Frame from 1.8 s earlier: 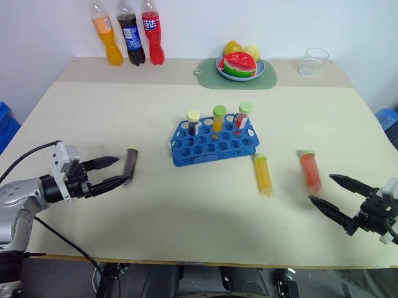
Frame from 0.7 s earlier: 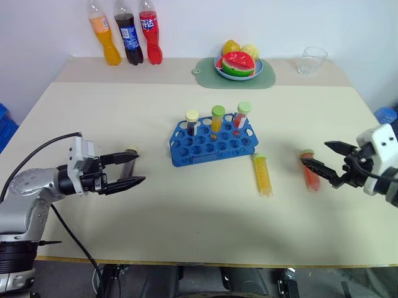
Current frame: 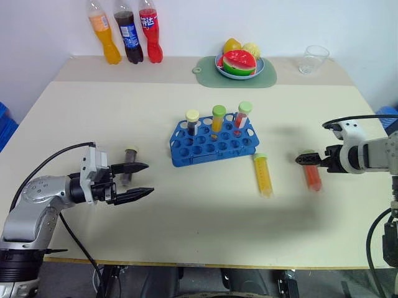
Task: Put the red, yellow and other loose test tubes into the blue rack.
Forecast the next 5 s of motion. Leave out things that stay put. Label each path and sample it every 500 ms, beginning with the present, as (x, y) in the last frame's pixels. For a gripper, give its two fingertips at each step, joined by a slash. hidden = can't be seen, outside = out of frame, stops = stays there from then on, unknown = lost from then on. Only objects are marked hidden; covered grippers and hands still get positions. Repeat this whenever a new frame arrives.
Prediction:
red test tube: (312, 171) (313, 170) (271, 148) (249, 130) (241, 128) (241, 120) (244, 115) (244, 120) (241, 126) (243, 126) (245, 127)
blue test tube rack: (213, 141) (213, 141) (213, 141) (211, 139) (210, 137) stops
dark test tube with cream cap: (193, 124) (193, 124) (193, 124) (191, 123) (190, 122) (189, 121) (189, 121) (187, 121) (185, 122) (187, 121) (188, 121)
yellow test tube with bright green cap: (217, 121) (217, 121) (217, 121) (215, 119) (213, 116) (212, 115) (212, 115) (210, 115) (208, 115) (210, 115) (212, 115)
red test tube with white label: (241, 117) (241, 117) (241, 117) (239, 114) (236, 111) (234, 110) (234, 110) (233, 110) (231, 109) (233, 109) (234, 109)
left gripper: (149, 166)/(155, 189) (146, 168)/(154, 191) (149, 164)/(157, 186) (154, 161)/(162, 182) (154, 161)/(164, 181) (154, 161)/(164, 181) (154, 163)/(164, 183) (153, 161)/(164, 181) (152, 158)/(164, 178) (153, 159)/(164, 180) (155, 161)/(165, 181)
right gripper: (295, 160)/(309, 160) (301, 165)/(309, 160) (259, 145)/(266, 137) (239, 126)/(252, 120) (232, 122)/(246, 117) (233, 114)/(248, 109) (237, 109)/(251, 105) (235, 112)/(253, 107) (228, 119)/(251, 106) (237, 142)/(258, 133) (246, 165)/(265, 160)

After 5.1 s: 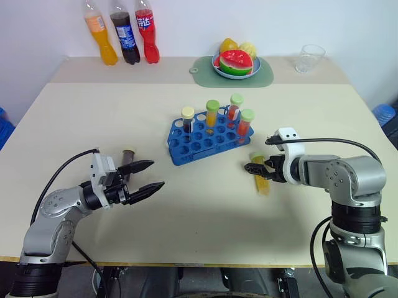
red test tube: (245, 127) (243, 126) (241, 126) (238, 124) (237, 123) (237, 123) (237, 123) (237, 127) (235, 132) stops
yellow test tube: (261, 174) (244, 154) (227, 135) (217, 126) (215, 119) (213, 117) (211, 119) (209, 125) (209, 135) (210, 140) (212, 140)
blue test tube rack: (210, 136) (208, 136) (205, 136) (203, 133) (203, 132) (203, 132) (203, 132) (202, 135) (199, 140) stops
dark test tube with cream cap: (188, 121) (187, 121) (185, 122) (183, 118) (182, 116) (182, 116) (182, 116) (180, 120) (177, 125) (177, 127) (179, 128)
yellow test tube with bright green cap: (212, 115) (210, 115) (208, 115) (206, 113) (206, 112) (206, 112) (206, 112) (205, 115) (202, 120) stops
red test tube with white label: (234, 109) (232, 109) (230, 109) (229, 108) (228, 107) (228, 107) (228, 107) (228, 110) (225, 114) stops
left gripper: (155, 162)/(165, 183) (154, 160)/(165, 180) (154, 158)/(165, 178) (152, 158)/(164, 177) (150, 158)/(163, 178) (150, 159)/(162, 178) (149, 159)/(162, 178) (150, 159)/(163, 178) (151, 158)/(164, 178) (147, 151)/(161, 167) (137, 132)/(152, 142)
right gripper: (244, 166)/(262, 163) (229, 146)/(246, 141) (215, 127)/(230, 120) (206, 117)/(221, 111) (205, 108)/(220, 104) (204, 107)/(219, 103) (201, 109)/(215, 106) (199, 115)/(214, 111) (193, 125)/(208, 115) (195, 140)/(215, 120) (218, 161)/(234, 136)

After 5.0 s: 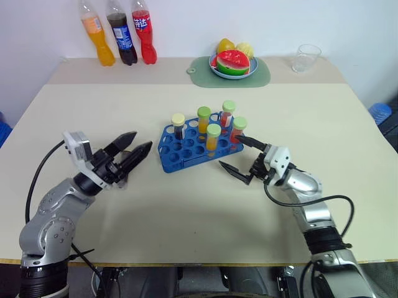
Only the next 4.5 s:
dark test tube: (127, 166) (127, 166) (129, 166) (125, 164) (140, 154) (160, 143) (180, 131) (191, 136) (190, 143) (189, 144)
left gripper: (137, 132)/(152, 142) (131, 134)/(133, 141) (133, 145)/(136, 149) (130, 148)/(133, 151) (143, 139)/(148, 143) (160, 128)/(167, 133) (177, 117)/(187, 124) (191, 123)/(199, 132) (196, 126)/(205, 140) (161, 133)/(176, 152)
right gripper: (218, 161)/(234, 136) (230, 172)/(241, 142) (230, 175)/(241, 144) (231, 176)/(241, 145) (234, 177)/(247, 150) (238, 180)/(254, 155) (242, 182)/(262, 161) (241, 181)/(262, 160) (241, 180)/(261, 158) (257, 179)/(280, 162)

